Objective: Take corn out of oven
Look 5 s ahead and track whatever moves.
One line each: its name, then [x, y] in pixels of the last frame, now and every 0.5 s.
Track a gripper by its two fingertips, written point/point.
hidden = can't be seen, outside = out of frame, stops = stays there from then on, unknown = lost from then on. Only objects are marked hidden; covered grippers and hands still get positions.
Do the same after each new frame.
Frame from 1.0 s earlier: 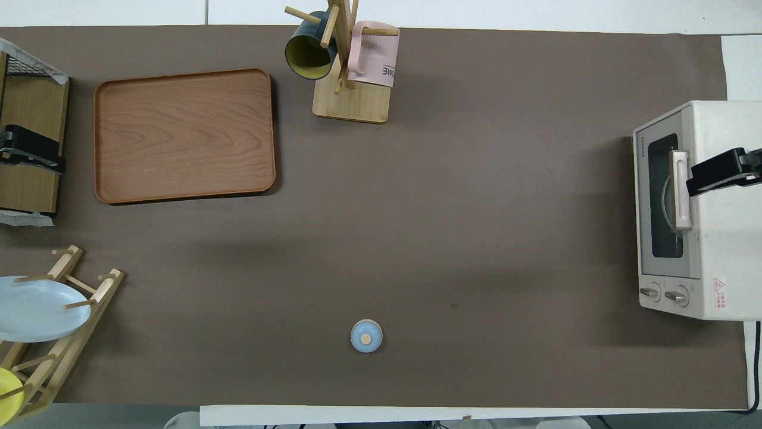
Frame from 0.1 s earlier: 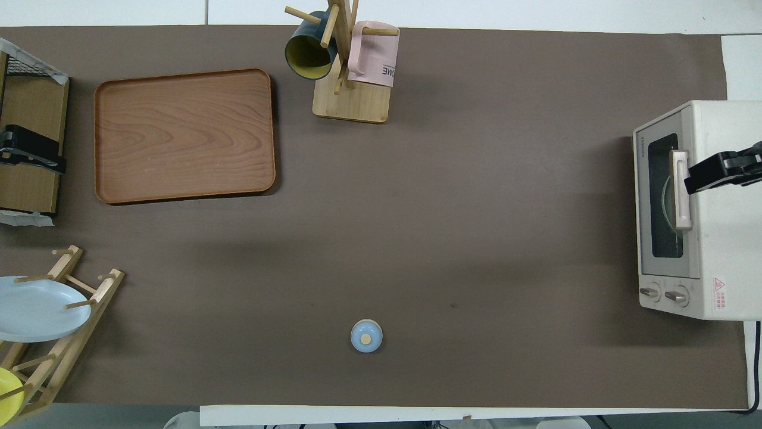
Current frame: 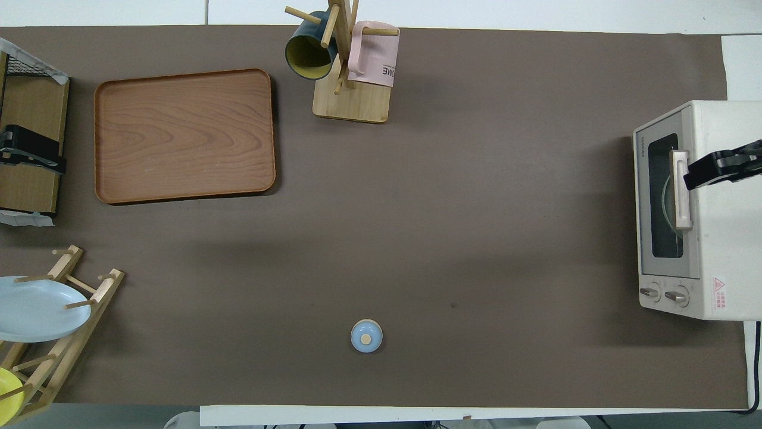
toaster oven door with glass window: [664, 194] [664, 194] [662, 194] [648, 194] [618, 197] [604, 202] stops
light green plate: [701, 205] [701, 205] [701, 205] hidden [678, 207] [660, 207] [656, 207] [656, 207] hidden hidden [448, 209]
yellow corn cob: hidden hidden hidden hidden [683, 209] [667, 209] [663, 209] hidden hidden hidden [458, 207]
robot's right gripper: [736, 175]/[691, 183] [683, 172]/[683, 172] [681, 178]/[681, 178] [655, 178]/[654, 178] [579, 176]/[578, 176] [550, 171]/[550, 172] [582, 169]/[564, 171] [631, 186]/[599, 186] [614, 191]/[600, 192] [561, 192]/[559, 192] [379, 207]/[377, 207]

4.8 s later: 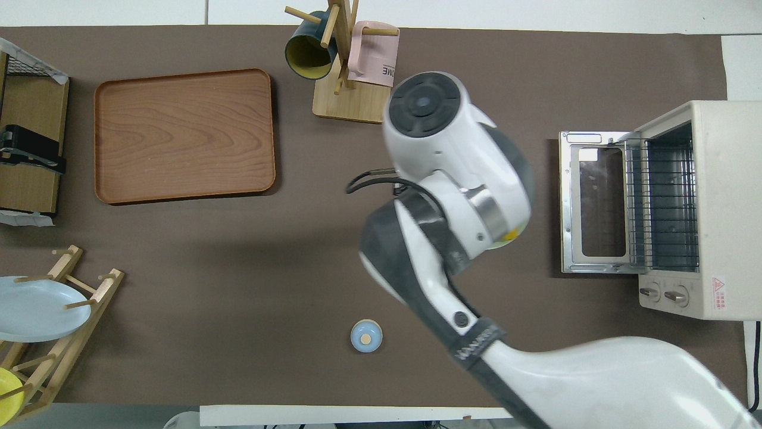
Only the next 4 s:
toaster oven door with glass window: [600, 203] [600, 203] [600, 203] [600, 203] [600, 203] [600, 203] [602, 201] [636, 197] [664, 194]
light green plate: [486, 205] [382, 216] stops
yellow corn cob: [499, 203] [386, 214] [380, 214] [380, 214] [380, 214] [380, 211] [268, 174] [207, 143] [180, 124]
robot's left gripper: [56, 166]/outside [56, 166]/outside [76, 179]/[9, 183] [327, 208]/[280, 221] [387, 194]/[347, 208] [381, 198]/[359, 207] [266, 153]/[241, 162] [191, 121]/[167, 127] [179, 107]/[133, 110]
robot's right gripper: [437, 199]/[435, 199] [343, 211]/[342, 210] [371, 171]/[343, 165] [513, 170]/[502, 170] [546, 194]/[545, 194] [554, 196]/[553, 196] [558, 194]/[557, 194] [625, 183]/[623, 183] [688, 185]/[668, 189]

